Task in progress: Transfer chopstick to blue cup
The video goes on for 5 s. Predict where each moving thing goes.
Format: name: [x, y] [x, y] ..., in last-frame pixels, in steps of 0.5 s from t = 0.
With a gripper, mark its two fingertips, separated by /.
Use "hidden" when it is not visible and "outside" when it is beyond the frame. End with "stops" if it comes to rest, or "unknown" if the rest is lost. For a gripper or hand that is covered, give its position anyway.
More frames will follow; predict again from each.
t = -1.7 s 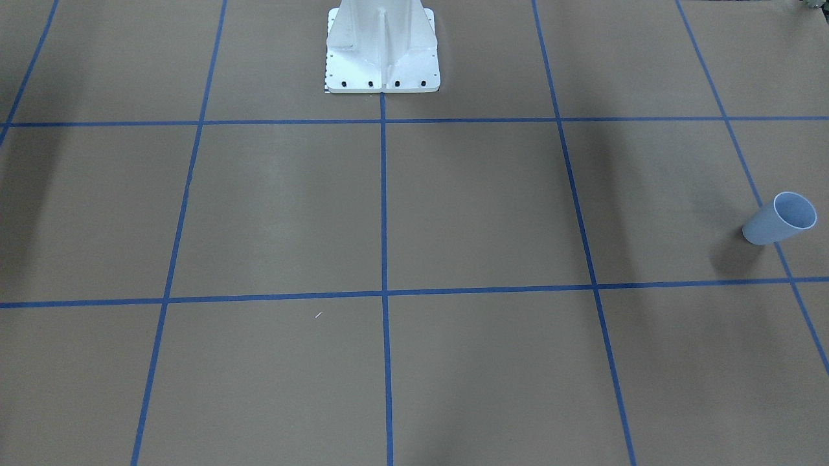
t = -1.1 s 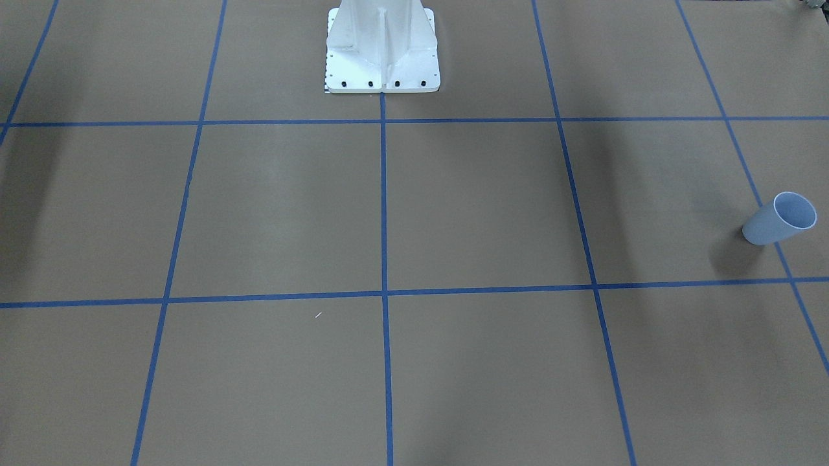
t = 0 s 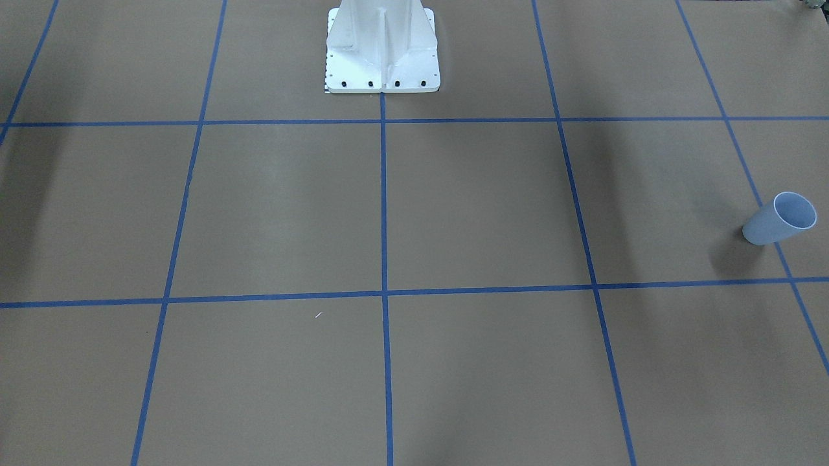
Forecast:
robot's left gripper: outside outside outside outside outside outside/[821, 200] outside/[798, 208] outside/[798, 210] outside/[792, 211] [822, 218]/[783, 214] [801, 221]/[793, 220]

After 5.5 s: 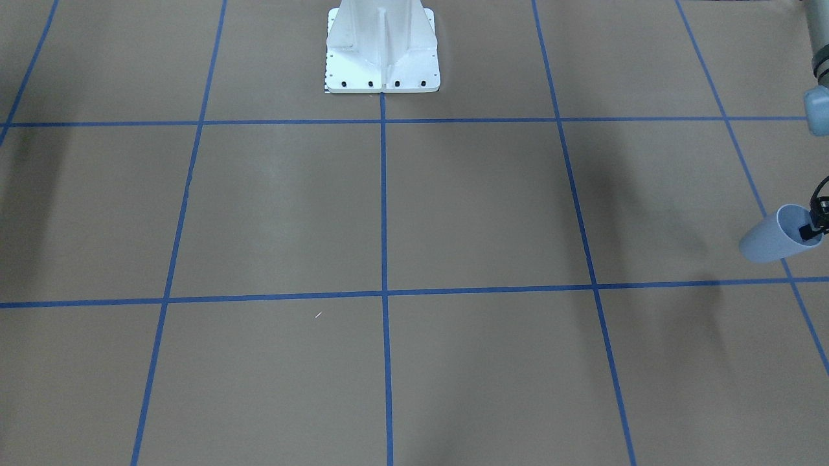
blue cup: [781, 233] [705, 274] [590, 259] [486, 241] [440, 238] [393, 235] [381, 234] stops
robot's left gripper: [803, 235]/[801, 235] [745, 276]/[742, 275] [580, 269]/[578, 269] [445, 198]/[443, 198] [412, 212]/[410, 212] [404, 220]/[402, 221] [402, 226]/[396, 227] [438, 222]/[395, 231] [496, 223]/[443, 232] [510, 222]/[458, 231] [527, 213]/[475, 223]

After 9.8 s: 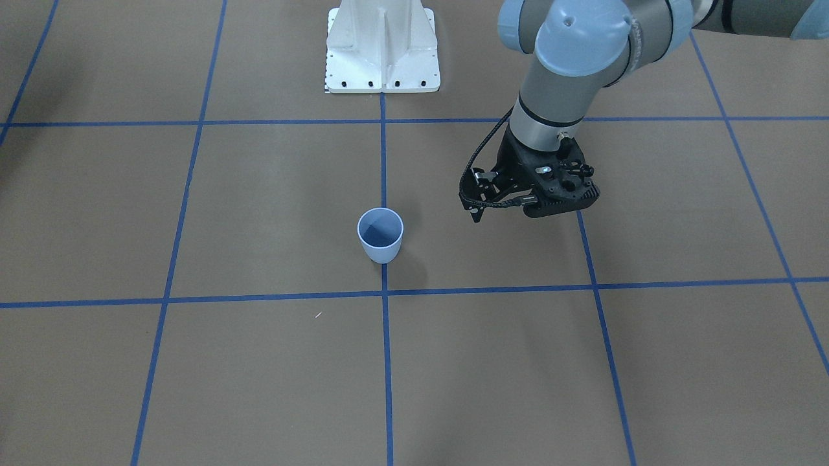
pink chopstick: hidden hidden hidden hidden hidden hidden [4, 328] [85, 295] [212, 243] [339, 192] [363, 183]
robot's left gripper: [528, 207]/[477, 216] [528, 206]/[477, 215] [528, 206]/[476, 215] [530, 207]/[479, 216] [532, 207]/[481, 216] [542, 201]/[491, 210] [564, 205]/[515, 214] [662, 228]/[610, 232] [777, 253]/[722, 256] [794, 258]/[739, 260] [793, 258]/[739, 261]
robot's right gripper: outside outside outside outside outside outside outside [103, 185]/[96, 186] [273, 150]/[267, 151] [342, 133]/[337, 134] [363, 135]/[358, 135]

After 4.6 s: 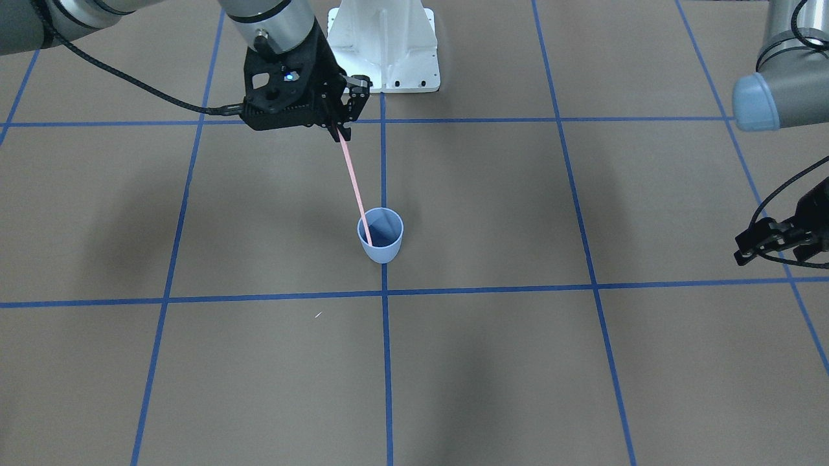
pink chopstick: [355, 185] [364, 182] [373, 181] [374, 194] [374, 200] stops
robot's left gripper: [794, 258]/[739, 260] [793, 258]/[738, 261] [793, 259]/[739, 262] [794, 259]/[739, 262] [792, 260]/[737, 262] [793, 258]/[738, 261] [819, 247]/[767, 248] outside outside stops
robot's right gripper: [347, 133]/[341, 134] [364, 134]/[358, 135] [369, 135]/[363, 136] [372, 148]/[367, 148] [383, 155]/[357, 156] [373, 158]/[315, 160] [187, 196]/[124, 199] outside outside outside outside

